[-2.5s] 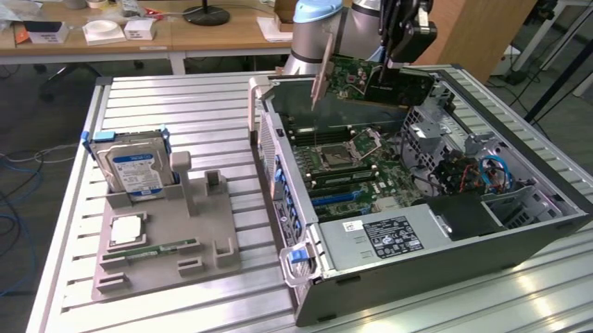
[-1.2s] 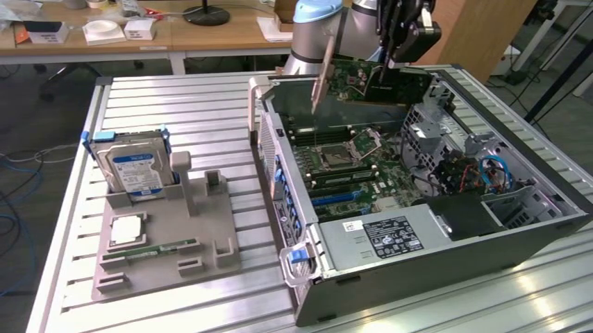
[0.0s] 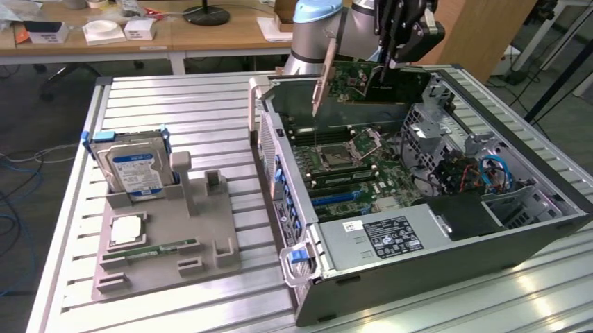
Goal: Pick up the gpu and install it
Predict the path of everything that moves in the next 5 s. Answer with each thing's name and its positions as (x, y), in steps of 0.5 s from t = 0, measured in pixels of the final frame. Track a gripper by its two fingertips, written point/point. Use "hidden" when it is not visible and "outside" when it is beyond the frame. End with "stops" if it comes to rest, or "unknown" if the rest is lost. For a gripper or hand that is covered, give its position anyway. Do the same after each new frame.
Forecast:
green graphics card: (372, 81) (373, 84) (373, 87) (372, 92) (370, 97) (368, 103) (366, 108) (363, 113) (361, 118) (360, 123) (358, 127)
gripper: (381, 74)/(386, 80) (383, 75)/(387, 82) (383, 79)/(388, 86) (381, 85)/(385, 91) (379, 90)/(383, 97) (377, 96)/(381, 103) (374, 101)/(378, 108) (372, 106)/(376, 113) (370, 111)/(373, 118) (367, 116)/(371, 123) (365, 120)/(369, 127)

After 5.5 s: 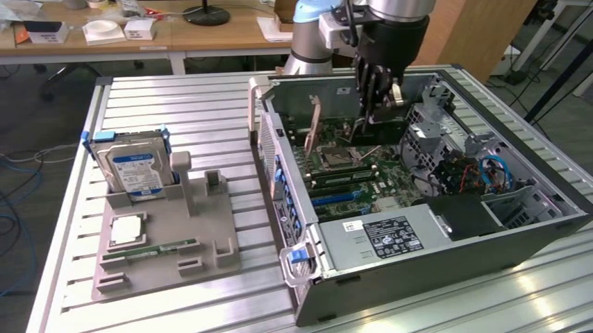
green graphics card: (357, 132) (355, 136) (354, 140) (352, 145) (351, 149) (349, 152) (347, 156) (347, 159) (346, 163) (345, 167) (345, 171)
gripper: (363, 125)/(367, 132) (361, 129)/(365, 136) (360, 133)/(363, 140) (358, 138)/(361, 144) (356, 142)/(359, 149) (355, 146)/(358, 153) (352, 149)/(355, 156) (352, 150)/(355, 157) (351, 154)/(354, 161) (351, 158)/(353, 165) (351, 164)/(354, 171)

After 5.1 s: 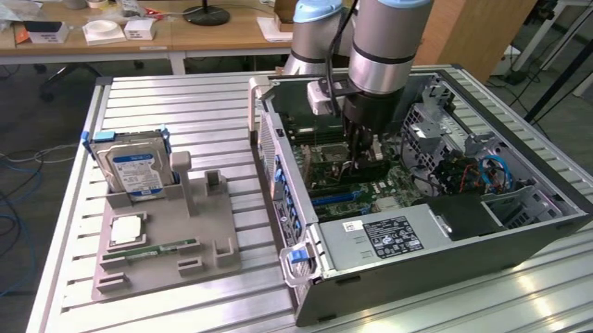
green graphics card: (345, 172) (344, 176) (342, 178) (340, 179) (335, 180) (333, 182) stops
gripper: (351, 165)/(354, 172) (350, 169)/(353, 176) (349, 170)/(353, 177) (343, 173)/(346, 180) (337, 175)/(340, 182) stops

